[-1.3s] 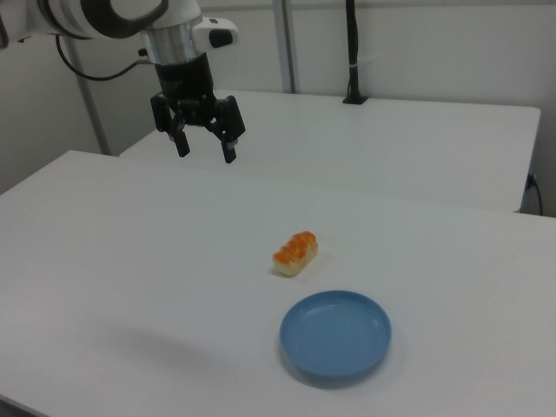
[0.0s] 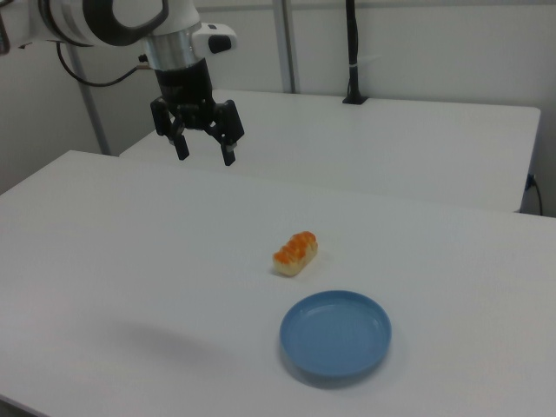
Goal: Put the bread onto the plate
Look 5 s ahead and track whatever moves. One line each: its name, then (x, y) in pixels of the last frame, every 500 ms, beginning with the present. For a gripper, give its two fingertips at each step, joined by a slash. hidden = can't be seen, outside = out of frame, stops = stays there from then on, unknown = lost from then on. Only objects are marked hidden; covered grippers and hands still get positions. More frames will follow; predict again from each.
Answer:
orange-topped bread roll: (295, 254) (295, 254) (297, 254) (300, 254) (307, 266) (320, 291) (331, 314) (333, 328) (334, 333) stops
gripper: (229, 163)/(187, 158) (242, 183)/(201, 181) (284, 224)/(253, 215) (302, 254)/(272, 247) (307, 255)/(298, 253) (322, 271)/(312, 271) (335, 320)/(324, 319) (350, 326)/(323, 324) (357, 313)/(312, 309) (298, 220)/(261, 201) (253, 167)/(218, 148)

